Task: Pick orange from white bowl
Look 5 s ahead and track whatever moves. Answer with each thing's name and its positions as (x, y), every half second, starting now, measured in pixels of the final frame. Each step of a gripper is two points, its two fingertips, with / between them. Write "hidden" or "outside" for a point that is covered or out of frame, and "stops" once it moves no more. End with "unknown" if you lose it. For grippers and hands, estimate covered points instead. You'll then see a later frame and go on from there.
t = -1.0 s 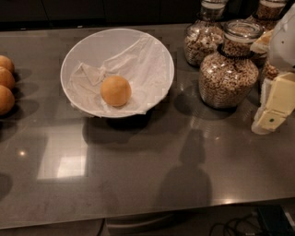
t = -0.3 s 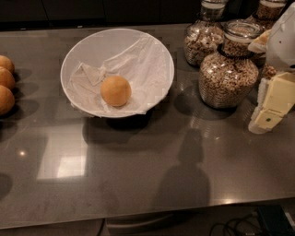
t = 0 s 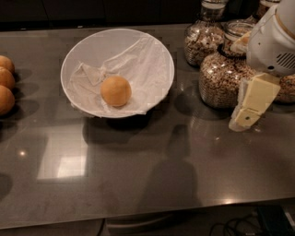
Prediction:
robot gripper with cream fingers: (237, 126)/(233, 48) (201, 119)/(195, 41) (189, 116)/(182, 39) (172, 112)/(167, 38) (147, 104)/(147, 35) (143, 102)/(144, 37) (139, 100)/(140, 40) (135, 99)/(135, 45) (126, 97)/(126, 54) (120, 101)/(118, 60) (115, 106)/(113, 65)

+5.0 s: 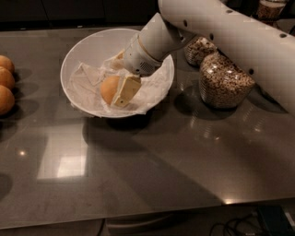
orange: (116, 91) (116, 91) (116, 91) (116, 91) (116, 91) (116, 91) (116, 91) (115, 91) (115, 90) (115, 88) (115, 83)
robot gripper with cream fingers: (115, 106)/(113, 65) (117, 106)/(114, 64) (123, 104)/(120, 59) (122, 105)/(119, 62) (121, 106)/(118, 64) (119, 108)/(116, 66) (117, 109)/(114, 67) (114, 109)/(111, 71) (112, 106)/(109, 76) (112, 104)/(109, 75) (112, 100)/(108, 69)

